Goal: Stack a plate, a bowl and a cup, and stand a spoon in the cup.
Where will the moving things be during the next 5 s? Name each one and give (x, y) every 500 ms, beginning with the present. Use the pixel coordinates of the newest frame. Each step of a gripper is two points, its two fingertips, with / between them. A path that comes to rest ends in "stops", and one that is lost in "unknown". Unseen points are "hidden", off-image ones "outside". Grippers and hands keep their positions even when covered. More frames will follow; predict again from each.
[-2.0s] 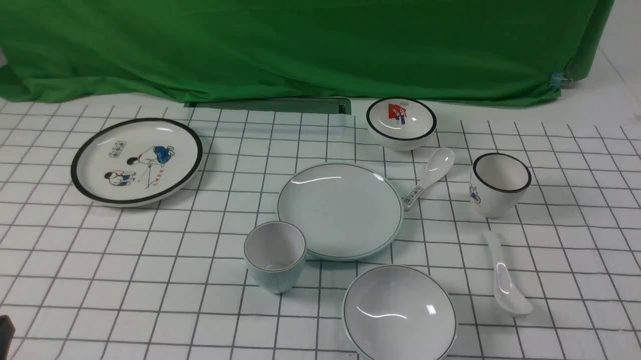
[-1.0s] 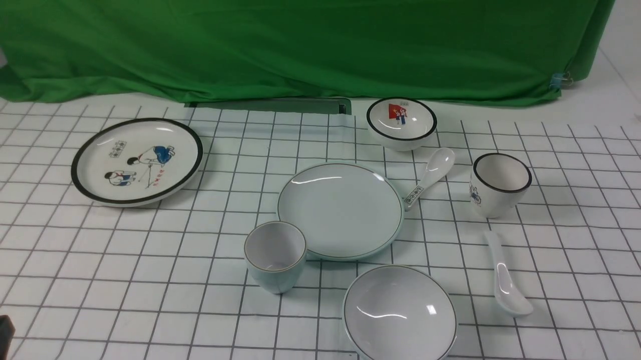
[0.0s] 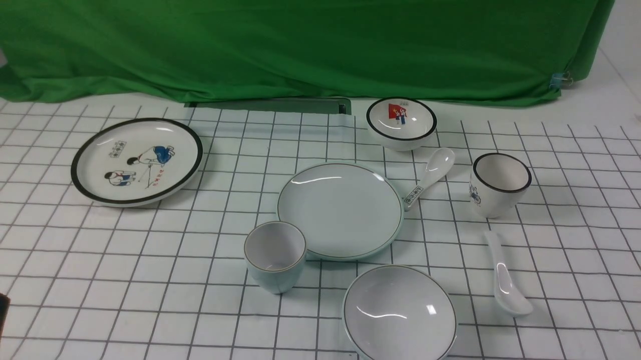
pale blue cup: (274, 257) (274, 257) (274, 257) (274, 257) (274, 257) (280, 241) (295, 192) (263, 259) (239, 298) stops
robot's left gripper: outside outside (24, 228)/(25, 228) (155, 253)/(157, 254) (221, 224)/(251, 239) (246, 243)/(251, 246) (279, 162)/(281, 163) (239, 250)/(241, 251) (218, 273)/(220, 274) (204, 249)/(236, 266) (175, 186)/(213, 205)
robot's right gripper: outside outside outside (582, 261)/(583, 260) (502, 284)/(503, 283) (495, 267)/(496, 265) (498, 269)/(500, 268) (493, 291)/(494, 290) (454, 303)/(474, 285) (436, 294)/(463, 273) (430, 308)/(438, 302)

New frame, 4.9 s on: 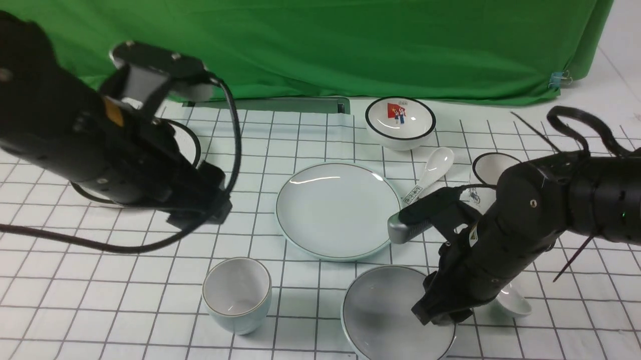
pale blue cup: (237, 295) (237, 295) (237, 295) (237, 295) (237, 295) (240, 282) (251, 217) (317, 174) (343, 184) stops
pale blue bowl: (399, 315) (374, 266) (350, 218) (342, 198) stops
robot's left gripper: (178, 192)/(221, 213) (188, 179)/(193, 181) (182, 172)/(187, 175) (182, 163)/(192, 168) (185, 202)/(229, 222) (202, 265)/(235, 281) (217, 238)/(219, 240) (305, 145)/(307, 146) (326, 169)/(333, 172) (295, 73)/(324, 89) (225, 28)/(225, 28)
robot's right gripper: (428, 314)/(445, 300) (413, 217)/(417, 214) (374, 170)/(378, 168) (373, 184)/(383, 180) (416, 122)/(439, 106) (518, 128)/(540, 109) (555, 146)/(576, 129) (596, 118)/(618, 102) (596, 117)/(619, 103) (594, 167)/(618, 152) (538, 246)/(576, 236)

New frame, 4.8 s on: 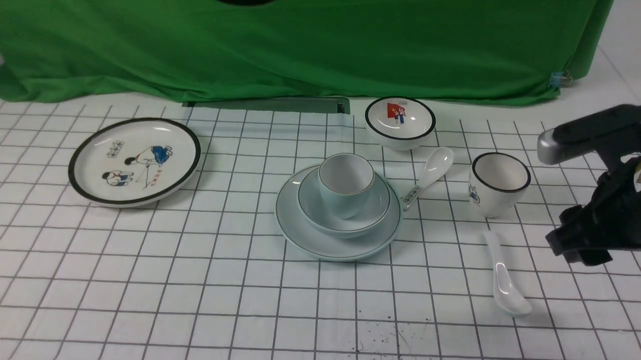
plain white ceramic spoon: (507, 277) (515, 279) (524, 281) (454, 161) (378, 120) (344, 135) (341, 145) (339, 159) stops
robot's left gripper: outside (207, 150)/(207, 150) (214, 166)/(214, 166) (213, 168)/(213, 168) (189, 198)/(189, 198) (186, 191)/(186, 191) (182, 187)/(182, 187) (180, 185)/(180, 185) (77, 245)/(77, 245) (24, 242)/(25, 242) (24, 242)/(25, 242)
robot's right gripper: (566, 249)/(606, 234) (491, 255)/(524, 248) (485, 255)/(499, 252) (443, 125)/(455, 121) (345, 60)/(358, 55) (333, 110)/(345, 106) (325, 108)/(338, 103) (323, 119)/(344, 110) (417, 10)/(418, 10) (606, 59)/(607, 58) outside

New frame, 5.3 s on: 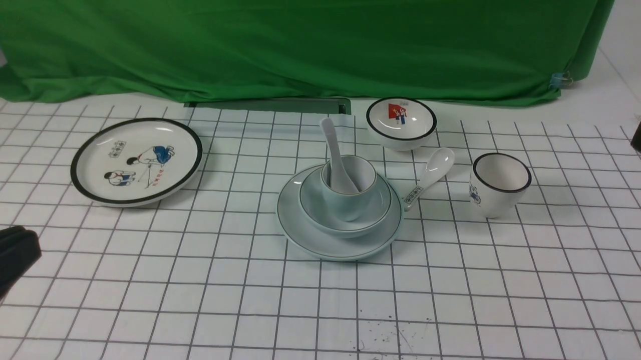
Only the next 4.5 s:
robot's left gripper: (24, 242)/(25, 242) (24, 242)/(25, 242) (24, 241)/(25, 242) (24, 241)/(25, 242) (21, 239)/(21, 240) (17, 225)/(18, 225) (0, 315)/(1, 315) (9, 327)/(9, 327) stops

